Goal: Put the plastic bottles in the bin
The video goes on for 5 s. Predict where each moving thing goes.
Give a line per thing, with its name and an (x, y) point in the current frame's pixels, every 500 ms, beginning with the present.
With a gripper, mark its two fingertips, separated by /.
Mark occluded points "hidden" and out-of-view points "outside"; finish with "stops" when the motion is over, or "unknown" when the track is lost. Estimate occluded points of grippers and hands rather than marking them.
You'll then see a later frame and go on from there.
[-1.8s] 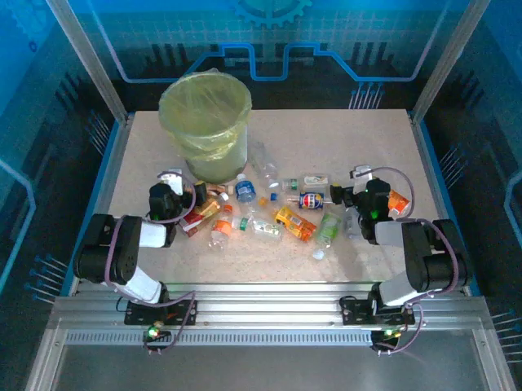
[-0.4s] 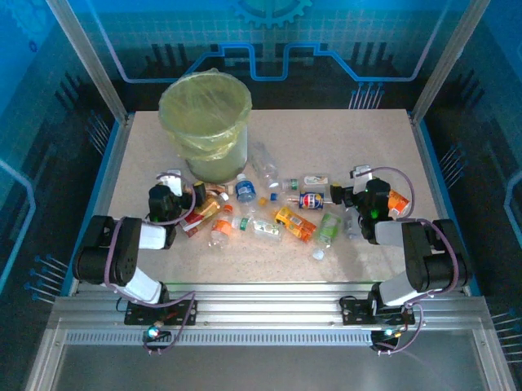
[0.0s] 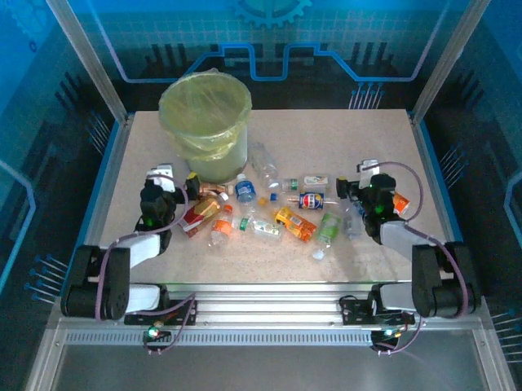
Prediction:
blue-label water bottle: (371, 212) (371, 212) (371, 212) (371, 212) (371, 212) (372, 212) (375, 208) (384, 199) (395, 190) (405, 181) (400, 176)
robot's left gripper: (163, 174)/(191, 174) (160, 182)/(187, 178) (161, 189)/(185, 181) (164, 187)/(187, 179) (165, 187)/(188, 179) (165, 187)/(187, 179) (164, 187)/(187, 179) (161, 185)/(183, 175) (162, 186)/(184, 176) (161, 184)/(184, 175) (158, 167)/(179, 156)
robot's right gripper: (343, 177)/(372, 174) (366, 168)/(397, 175) (378, 191)/(408, 203) (369, 209)/(392, 219) (366, 213)/(387, 222) (361, 216)/(381, 225) (363, 217)/(377, 223) (363, 200)/(377, 205) (391, 176)/(404, 184) stops

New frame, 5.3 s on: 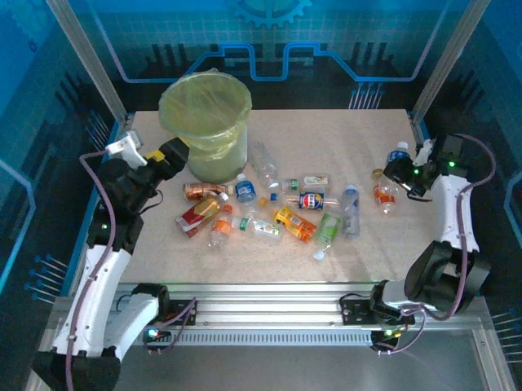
blue-label water bottle: (395, 171) (351, 155) (324, 156) (303, 160) (298, 159) (284, 145) (261, 132) (236, 117) (216, 109) (217, 124) hidden
robot's left gripper: (163, 150)/(183, 139) (214, 118)/(234, 114) (281, 125)/(300, 131) (296, 128)/(307, 131) (296, 133)/(301, 135) (276, 116)/(282, 117) (210, 54)/(218, 54) (201, 66)/(210, 66) (207, 86)/(216, 86) (212, 109)/(220, 109) (205, 111)/(225, 111)
robot's right gripper: (386, 173)/(397, 181) (341, 166)/(353, 164) (315, 168)/(326, 161) (299, 174)/(309, 165) (297, 173)/(307, 165) (299, 166)/(325, 149) (367, 145)/(400, 150) (388, 171)/(414, 186) (376, 187)/(402, 199) (371, 194)/(395, 206) (370, 193)/(393, 204)

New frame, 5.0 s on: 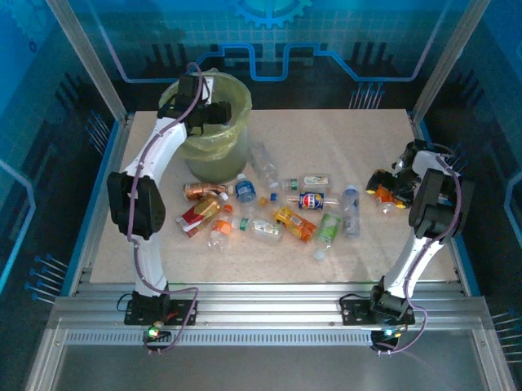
orange-label bottle with gold cap: (383, 192) (382, 190) (378, 179) (331, 158) (299, 156) (293, 152) (290, 150) (258, 134) (226, 117) (207, 112) (208, 123)
robot's left gripper: (205, 111)/(225, 111) (190, 97)/(219, 96) (185, 107)/(213, 103) (235, 120)/(257, 119) (273, 132)/(290, 135) (290, 135)/(297, 137) (286, 129)/(292, 131) (217, 86)/(224, 84) (189, 62)/(198, 60) (199, 97)/(208, 95) (203, 120)/(212, 118)
robot's right gripper: (370, 193)/(393, 204) (370, 193)/(385, 200) (367, 183)/(381, 188) (313, 161)/(327, 158) (283, 167)/(297, 160) (280, 165)/(294, 157) (277, 170)/(302, 156) (294, 169)/(323, 158) (323, 166)/(357, 166) (354, 177)/(384, 189) (353, 201)/(373, 210)

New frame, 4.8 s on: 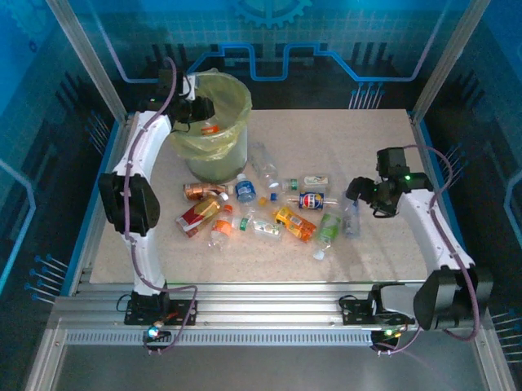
clear bottle with white cap: (351, 212) (351, 212) (351, 211) (352, 210) (357, 212) (361, 212) (357, 195) (322, 172) (292, 160) (288, 158) (283, 153)
robot's left gripper: (202, 112)/(210, 110) (202, 125)/(213, 123) (195, 124)/(216, 119) (180, 104)/(207, 96) (186, 114)/(210, 104) (198, 115)/(222, 106) (214, 114)/(236, 107) (253, 126)/(274, 126) (277, 142)/(295, 145) (287, 142)/(294, 143) (282, 136)/(289, 137)
robot's right gripper: (353, 195)/(378, 206) (353, 211)/(368, 218) (350, 211)/(363, 218) (349, 211)/(362, 218) (348, 214)/(364, 222) (349, 219)/(363, 225) (350, 199)/(362, 204) (302, 181)/(313, 179) (280, 174)/(289, 170) (276, 173)/(286, 167) (275, 178)/(297, 167)

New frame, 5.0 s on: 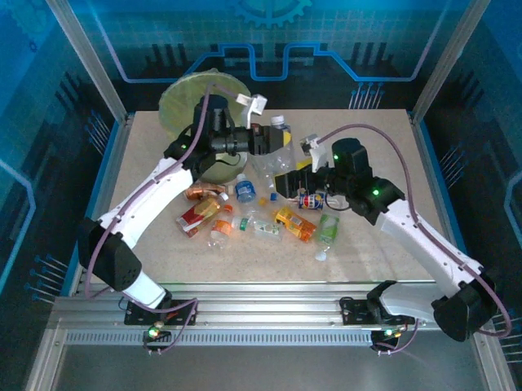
clear bottle with white cap: (282, 152) (236, 108) (199, 81) (198, 106) (198, 115) hidden hidden hidden hidden hidden hidden
robot's left gripper: (282, 136)/(289, 137) (228, 90)/(238, 90) (190, 62)/(204, 62) (195, 94)/(208, 95) (198, 115)/(210, 117) (197, 123)/(214, 125) (194, 119)/(217, 123) (184, 98)/(214, 101) (178, 129)/(206, 124) (191, 129)/(212, 120) (201, 132)/(221, 123)
robot's right gripper: (275, 178)/(296, 166) (300, 181)/(326, 169) (313, 178)/(344, 172) (322, 178)/(354, 176) (325, 178)/(357, 178) (326, 179)/(358, 180) (326, 179)/(358, 180) (328, 188)/(360, 190) (330, 218)/(360, 225) (321, 234)/(349, 243) (318, 234)/(345, 243)

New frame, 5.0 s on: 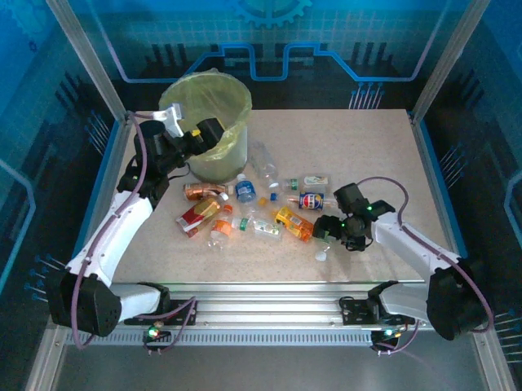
green-label bottle: (327, 233) (331, 233) (333, 233) (335, 233) (337, 227) (332, 204) (311, 177) (293, 164) (280, 152) (263, 133) (247, 114)
robot's left gripper: (201, 132)/(221, 123) (202, 132)/(222, 123) (203, 133)/(223, 124) (203, 133)/(223, 124) (203, 133)/(223, 124) (213, 133)/(233, 126) (253, 151)/(271, 150) (283, 153)/(298, 159) (288, 149)/(298, 153) (288, 148)/(297, 151) (255, 114)/(266, 115)
robot's right gripper: (318, 234)/(345, 243) (324, 238)/(348, 245) (324, 239)/(350, 245) (325, 242)/(347, 247) (330, 243)/(345, 245) (330, 222)/(345, 223) (301, 187)/(313, 185) (282, 177)/(293, 172) (275, 178)/(286, 172) (269, 180)/(291, 169) (277, 181)/(300, 169)

